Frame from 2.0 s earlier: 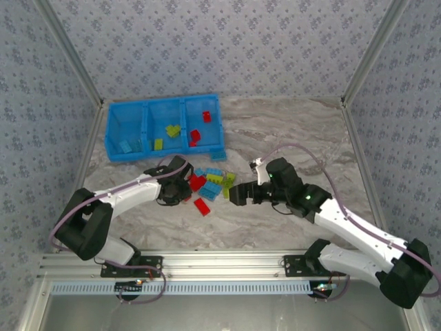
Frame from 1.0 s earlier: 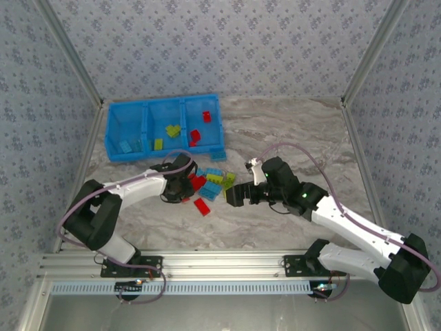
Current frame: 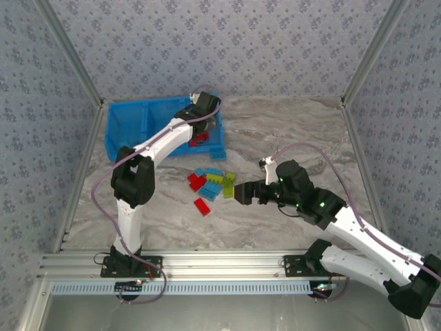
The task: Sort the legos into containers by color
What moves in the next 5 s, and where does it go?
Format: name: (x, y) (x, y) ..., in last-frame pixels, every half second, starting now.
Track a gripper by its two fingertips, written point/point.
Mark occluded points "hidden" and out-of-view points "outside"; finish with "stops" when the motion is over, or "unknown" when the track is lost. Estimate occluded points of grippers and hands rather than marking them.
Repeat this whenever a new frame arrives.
blue lego brick: (218, 156) hidden hidden hidden hidden hidden (138, 140) hidden hidden (138, 140) (138, 140)
robot's left gripper: (198, 121)/(210, 120) (202, 142)/(220, 141) (207, 159)/(227, 158) (209, 157)/(225, 156) (208, 157)/(222, 157) (130, 120)/(144, 113) (122, 129)/(139, 119) (139, 125)/(158, 117) (186, 160)/(200, 184) (191, 184)/(197, 212) (187, 185)/(193, 212)
robot's right gripper: (234, 189)/(253, 185) (234, 191)/(253, 188) (236, 191)/(256, 188) (235, 192)/(255, 189) (235, 192)/(255, 189) (234, 191)/(254, 189) (235, 191)/(255, 189) (232, 193)/(253, 191) (226, 191)/(248, 188) (226, 169)/(242, 173) (232, 174)/(238, 176)

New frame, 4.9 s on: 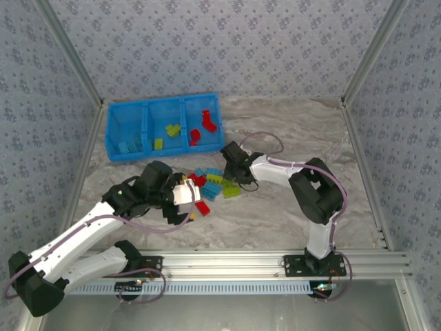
red lego brick: (202, 206) (202, 206) (202, 206) (202, 206) (202, 206) (202, 206) hidden hidden hidden hidden (198, 132)
robot's left gripper: (188, 185)/(193, 213) (161, 158)/(181, 176) (142, 149)/(167, 158) (135, 148)/(161, 156) (137, 148)/(162, 156) (170, 174)/(190, 173) (191, 210)/(211, 207) (197, 208)/(203, 207) (205, 144)/(211, 143) (199, 118)/(211, 116) (196, 131)/(210, 130)
robot's right gripper: (230, 174)/(238, 176) (215, 156)/(221, 155) (178, 133)/(183, 130) (165, 133)/(175, 127) (191, 149)/(201, 141) (240, 176)/(260, 164) (246, 188)/(269, 179) (242, 194)/(262, 185) (242, 192)/(263, 183) (250, 195)/(271, 186) (244, 194)/(267, 187)

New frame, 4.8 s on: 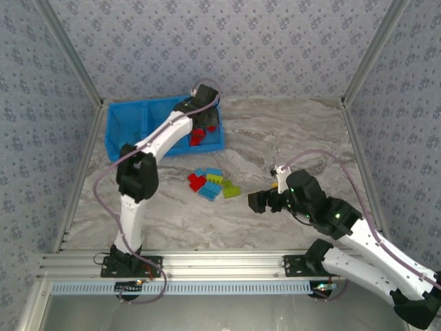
long green lego brick: (231, 192) hidden hidden hidden hidden hidden (174, 143) stops
robot's left gripper: (201, 120)/(213, 118) (187, 143)/(203, 151) (187, 184)/(195, 212) (180, 177)/(191, 203) (137, 153)/(162, 158) (121, 153)/(148, 154) (122, 154)/(149, 156) (127, 156)/(154, 158) (180, 191)/(199, 183) (196, 198)/(216, 190) (196, 195)/(211, 190)
robot's right gripper: (249, 195)/(271, 187) (235, 199)/(257, 193) (221, 196)/(241, 191) (229, 184)/(243, 181) (194, 147)/(207, 143) (162, 132)/(175, 124) (169, 138)/(185, 125) (204, 155)/(226, 139) (245, 184)/(268, 175) (250, 182)/(273, 177) (250, 182)/(273, 179)

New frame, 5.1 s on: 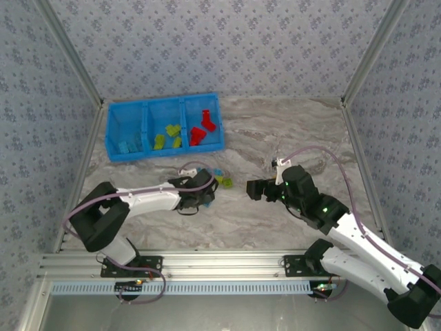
blue lego brick: (204, 201) hidden hidden hidden hidden hidden hidden (137, 132) stops
robot's left gripper: (193, 198)/(207, 193) (187, 205)/(208, 199) (186, 207)/(202, 203) (188, 206)/(192, 205) (159, 151)/(163, 149) (126, 131)/(135, 124) (139, 117)/(153, 112) (184, 174)/(195, 199) (187, 188)/(191, 216) (149, 155)/(173, 170) (124, 150)/(152, 155)
robot's right gripper: (249, 182)/(272, 178) (247, 183)/(269, 179) (246, 182)/(268, 179) (242, 184)/(264, 180) (223, 198)/(242, 187) (233, 194)/(252, 184) (233, 193)/(255, 185) (224, 188)/(245, 182) (226, 182)/(234, 179) (200, 155)/(207, 152) (162, 132)/(174, 125)

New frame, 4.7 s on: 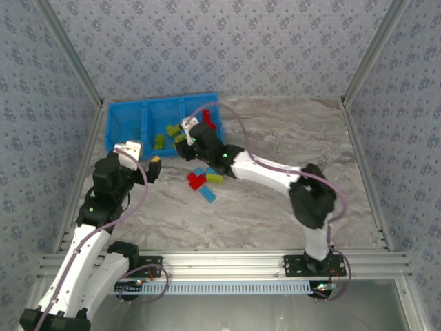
blue lego brick: (207, 194) (207, 194) (207, 194) hidden hidden hidden hidden hidden (128, 130) hidden hidden
robot's left gripper: (128, 150)/(156, 157) (124, 150)/(152, 155) (145, 163)/(166, 159) (194, 201)/(215, 195) (195, 199)/(214, 194) (201, 193)/(218, 190) (205, 190)/(212, 189) (144, 127)/(150, 124) (122, 125)/(132, 119) (136, 122)/(149, 114) (181, 157)/(196, 175)
robot's right gripper: (179, 143)/(186, 139) (163, 130)/(175, 122) (197, 151)/(212, 142) (243, 190)/(266, 181) (257, 198)/(280, 192) (253, 201)/(275, 195) (245, 207)/(266, 200) (247, 204)/(268, 196) (249, 206)/(270, 199) (247, 204)/(268, 197) (221, 192)/(242, 182)

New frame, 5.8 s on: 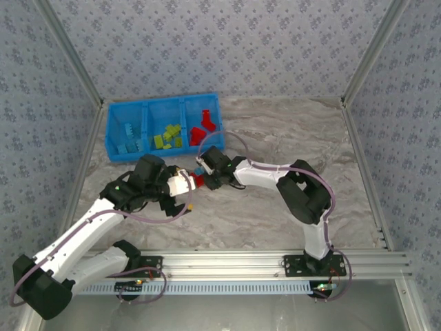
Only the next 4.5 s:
long green lego brick: hidden (213, 181) (213, 185) hidden hidden (162, 141) (165, 143) stops
robot's left gripper: (183, 178)/(191, 204) (182, 178)/(190, 204) (183, 184)/(188, 210) (180, 175)/(188, 202) (135, 145)/(162, 158) (137, 147)/(164, 158) (140, 148)/(165, 160) (178, 167)/(199, 173) (184, 185)/(198, 188) (189, 184)/(197, 186)
robot's right gripper: (209, 181)/(216, 175) (212, 187)/(222, 178) (216, 193)/(223, 188) (214, 177)/(217, 175) (179, 144)/(182, 142) (175, 132)/(185, 126) (207, 157)/(225, 145) (243, 197)/(263, 187) stops

